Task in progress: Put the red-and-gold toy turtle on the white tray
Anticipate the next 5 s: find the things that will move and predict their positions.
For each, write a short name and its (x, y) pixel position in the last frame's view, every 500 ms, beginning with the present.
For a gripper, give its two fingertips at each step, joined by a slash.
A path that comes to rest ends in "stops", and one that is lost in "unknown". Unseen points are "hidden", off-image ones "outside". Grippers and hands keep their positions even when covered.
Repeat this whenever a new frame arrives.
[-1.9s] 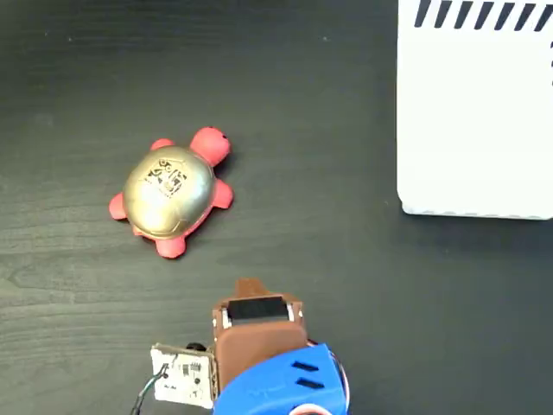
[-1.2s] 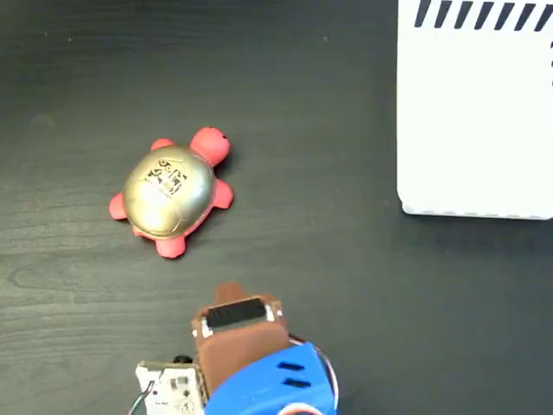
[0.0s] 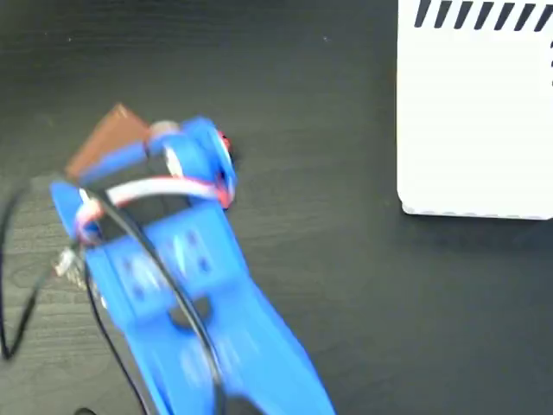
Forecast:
red-and-gold toy turtle: (172, 191) (172, 191) (172, 191) (172, 191) (172, 191) (174, 193) (178, 195) (179, 194) (179, 193) (171, 151) hidden
brown robot gripper: (141, 168)/(153, 159) (145, 160)/(185, 177) (149, 162)/(210, 198) (149, 166)/(218, 206) (148, 169)/(220, 212) (149, 173)/(220, 216) (151, 176)/(217, 219) (151, 175)/(211, 218) (152, 173)/(205, 215) (142, 131)/(199, 175) (196, 89)/(247, 142)

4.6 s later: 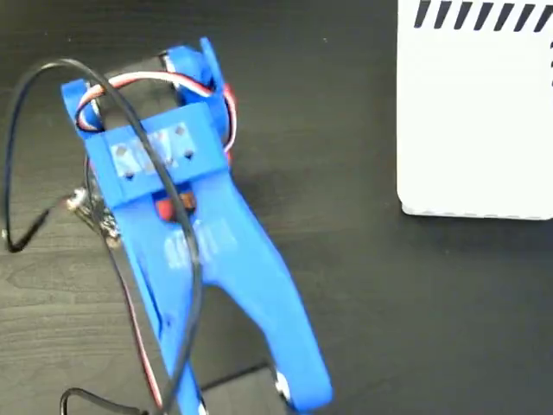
red-and-gold toy turtle: (169, 140) hidden (496, 93) (498, 99) (503, 94) (500, 97) (489, 94) (476, 89) stops
brown robot gripper: (140, 120)/(197, 165) (211, 81)/(259, 137) (420, 64)/(421, 131) (510, 64)/(491, 135) (514, 60)/(496, 131) (512, 64)/(494, 135) (511, 61)/(492, 141) (511, 57)/(491, 147) (509, 51)/(490, 140) (501, 14)/(487, 97) outside

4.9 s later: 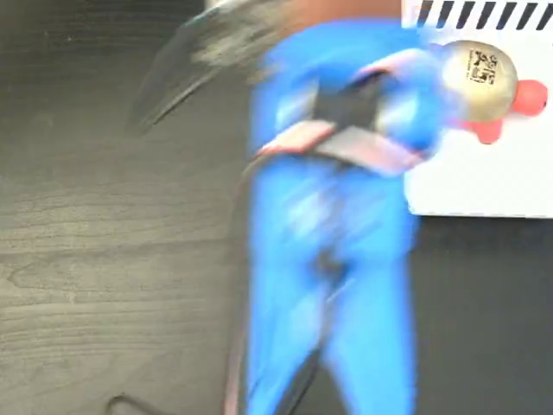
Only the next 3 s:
brown robot gripper: outside outside outside (247, 261)/(252, 264) (245, 273)/(250, 277) (244, 281)/(249, 284) (244, 281)/(249, 284)

